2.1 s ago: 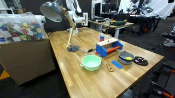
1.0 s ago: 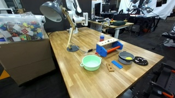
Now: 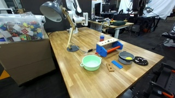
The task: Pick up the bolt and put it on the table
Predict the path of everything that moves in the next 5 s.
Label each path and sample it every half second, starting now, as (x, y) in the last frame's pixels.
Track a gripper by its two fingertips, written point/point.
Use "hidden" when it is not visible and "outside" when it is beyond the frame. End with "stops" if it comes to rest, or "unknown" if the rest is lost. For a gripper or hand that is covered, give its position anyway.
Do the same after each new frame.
gripper: (140, 16)/(136, 18) (140, 15)/(136, 17) (137, 15)/(132, 17) (129, 18)/(122, 20) (128, 18)/(121, 20) (118, 21)/(111, 22) (114, 26)/(107, 28) (114, 26)/(107, 28) (114, 33)/(107, 35) (113, 37)/(106, 39) (113, 38)/(106, 40)

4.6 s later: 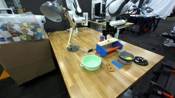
gray bolt: (109, 43) (109, 43) (109, 43) (109, 41) (109, 39) (110, 36) (112, 30) (112, 32) (112, 41) (113, 50) (114, 51)
gripper: (113, 37)/(106, 39) (113, 39)/(107, 41) (113, 39)/(107, 42) (110, 41)/(107, 42) (110, 41)/(108, 41) (111, 34)/(109, 34) (114, 27)/(112, 28) (115, 28)/(113, 29) (113, 38)/(112, 39) (114, 47)/(114, 49) (113, 48)/(113, 50)

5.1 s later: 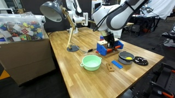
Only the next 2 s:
gray bolt: (114, 51) (112, 52) (105, 58) (104, 59) (104, 59)
gripper: (114, 48)/(113, 50) (114, 47)/(113, 50) (113, 42)/(111, 49) (116, 33)/(112, 38) (119, 31)/(114, 36)

